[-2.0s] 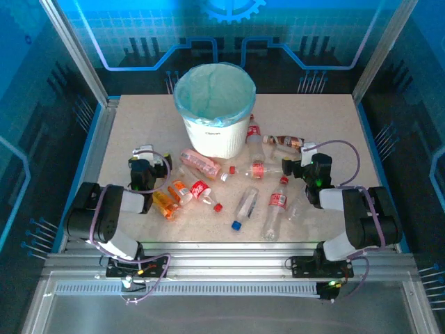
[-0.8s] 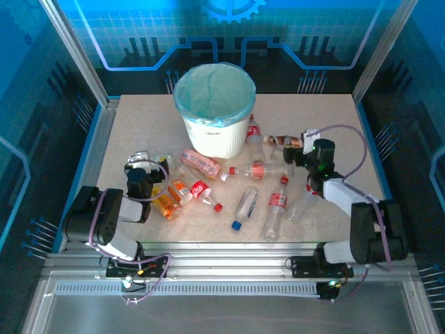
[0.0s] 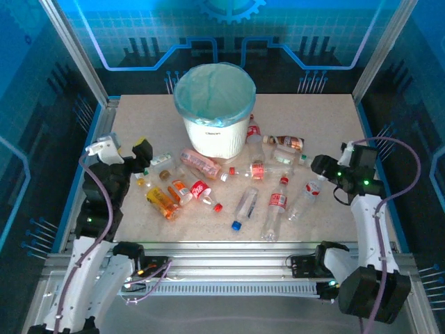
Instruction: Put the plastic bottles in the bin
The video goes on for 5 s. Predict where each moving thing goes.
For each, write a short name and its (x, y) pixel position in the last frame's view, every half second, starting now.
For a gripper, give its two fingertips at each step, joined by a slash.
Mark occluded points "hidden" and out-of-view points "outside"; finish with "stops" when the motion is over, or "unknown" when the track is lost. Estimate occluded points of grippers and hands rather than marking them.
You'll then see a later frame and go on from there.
clear water bottle with white cap: (306, 199) (306, 199) (306, 199) (306, 199) (306, 199) (307, 199) (309, 196) (311, 190) (307, 175) (291, 156) (244, 134)
robot's left gripper: (119, 142)/(143, 137) (188, 140)/(206, 155) (267, 178)/(274, 204) (273, 198)/(276, 224) (273, 197)/(276, 224) (273, 198)/(276, 224) (274, 197)/(277, 223) (276, 194)/(281, 220) (256, 164)/(268, 191) (210, 123)/(232, 139) (189, 115)/(213, 127)
robot's right gripper: (316, 162)/(332, 170) (321, 171)/(332, 181) (319, 173)/(329, 183) (316, 170)/(326, 179) (315, 172)/(323, 180) (317, 172)/(322, 177) (321, 166)/(326, 170) (325, 162)/(330, 166) (334, 141)/(341, 144) (304, 107)/(312, 107) (238, 84)/(247, 81)

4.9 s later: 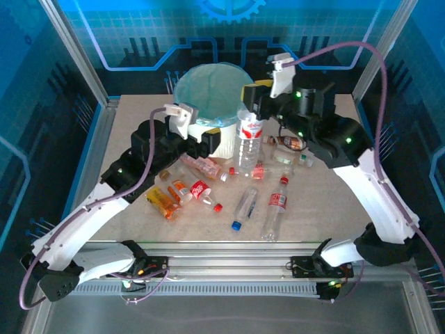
clear water bottle with white cap: (248, 138) (225, 115) (228, 80) (225, 96) (222, 110) stops
robot's left gripper: (194, 116)/(218, 129) (174, 112)/(201, 122) (175, 112)/(203, 123) (181, 113)/(207, 123) (182, 113)/(209, 124) (199, 112)/(224, 126) (248, 141)/(267, 165) (274, 163)/(287, 190) (284, 173)/(294, 199) (279, 181)/(289, 206) (279, 181)/(289, 206)
robot's right gripper: (247, 87)/(256, 85) (225, 64)/(234, 62) (226, 27)/(235, 25) (217, 60)/(226, 58) (220, 57)/(233, 54) (250, 76)/(266, 73) (304, 139)/(321, 139) (303, 177)/(317, 180) (300, 183)/(311, 186) (292, 183)/(303, 187) (282, 181)/(292, 185)

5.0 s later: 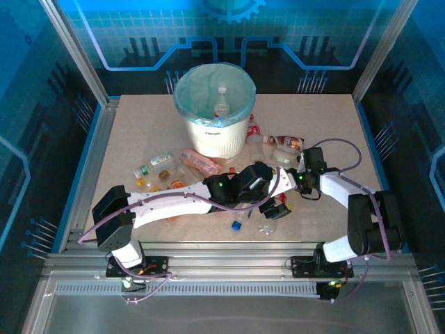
tall clear bottle with red label: (276, 205) (273, 207) (271, 210) (274, 215) (276, 219) (284, 214) (285, 188) (260, 156) (229, 124) (204, 102) (204, 115)
robot's left gripper: (279, 181)/(289, 206) (279, 180)/(289, 206) (279, 181)/(289, 206) (280, 179)/(290, 203) (268, 164)/(283, 189) (237, 155)/(258, 176) (200, 153)/(224, 171) (177, 146)/(205, 160) (165, 136)/(195, 150) stops
robot's right gripper: (282, 181)/(292, 185) (280, 176)/(288, 180) (279, 178)/(287, 182) (282, 174)/(287, 177) (284, 175)/(289, 176) (291, 165)/(298, 165) (294, 136)/(301, 135) (257, 66)/(265, 63) (215, 14)/(224, 10) (188, 68)/(194, 64) (190, 64)/(202, 55)

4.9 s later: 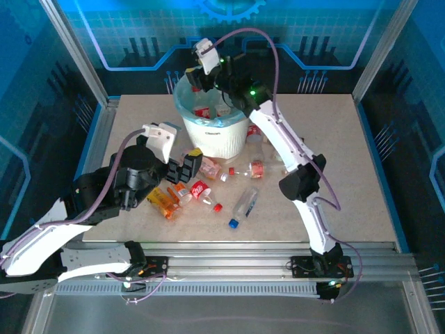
robot's left gripper: (167, 135)/(198, 149) (179, 144)/(207, 159) (225, 157)/(248, 174) (209, 192)/(226, 212) (206, 214)/(204, 246) (200, 218)/(196, 246) (193, 194)/(198, 221) (191, 190)/(198, 216) (190, 190)/(198, 216) (190, 189)/(199, 216) (190, 162)/(206, 189)
robot's right gripper: (188, 71)/(199, 62) (231, 72)/(245, 62) (279, 176)/(292, 171) (258, 221)/(264, 201) (249, 234)/(241, 216) (242, 235)/(232, 222) (233, 228)/(224, 218) (236, 228)/(225, 219) (236, 223)/(227, 216) (233, 222)/(228, 217) (224, 200)/(221, 192)

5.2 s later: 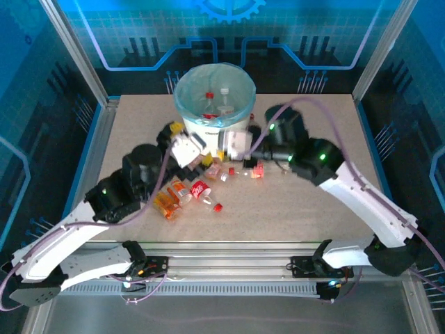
clear bottle with blue cap: hidden (222, 86) (221, 103) (219, 121) (218, 125) stops
robot's left gripper: (185, 128)/(208, 152) (176, 69)/(207, 80) (191, 80)/(216, 85) (188, 82)/(214, 86) (165, 93)/(192, 97) (156, 160)/(179, 165) (159, 187)/(180, 186) (126, 177)/(135, 162) (134, 185)/(140, 171) (135, 189)/(141, 178) (139, 193)/(145, 181)
robot's right gripper: (220, 151)/(221, 141) (206, 58)/(212, 52) (207, 76)/(213, 73) (208, 72)/(217, 66) (215, 53)/(226, 46) (233, 147)/(243, 142) (218, 203)/(227, 196) (196, 202)/(206, 194) (192, 205)/(202, 197) stops

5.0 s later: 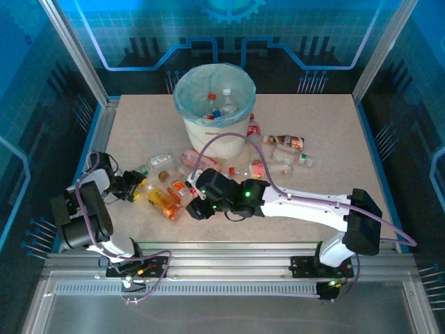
orange bottle with yellow cap: (161, 200) (161, 199) (154, 194) (166, 127) (225, 78) hidden hidden (204, 121) stops
robot's left gripper: (139, 193)/(145, 181) (141, 187)/(144, 181) (129, 173)/(133, 168) (140, 91)/(148, 89) (224, 39)/(234, 42) (213, 60)/(220, 62) (217, 98)/(225, 99) (213, 73)/(228, 74) (182, 86)/(199, 90) (153, 156)/(171, 157) (164, 179)/(178, 175)
robot's right gripper: (191, 207)/(200, 198) (191, 208)/(200, 199) (196, 199)/(205, 189) (228, 154)/(238, 147) (238, 151)/(248, 144) (251, 147)/(262, 141) (251, 150)/(262, 145) (250, 152)/(261, 146) (225, 164)/(236, 157) (212, 193)/(222, 189) (220, 200)/(232, 198)

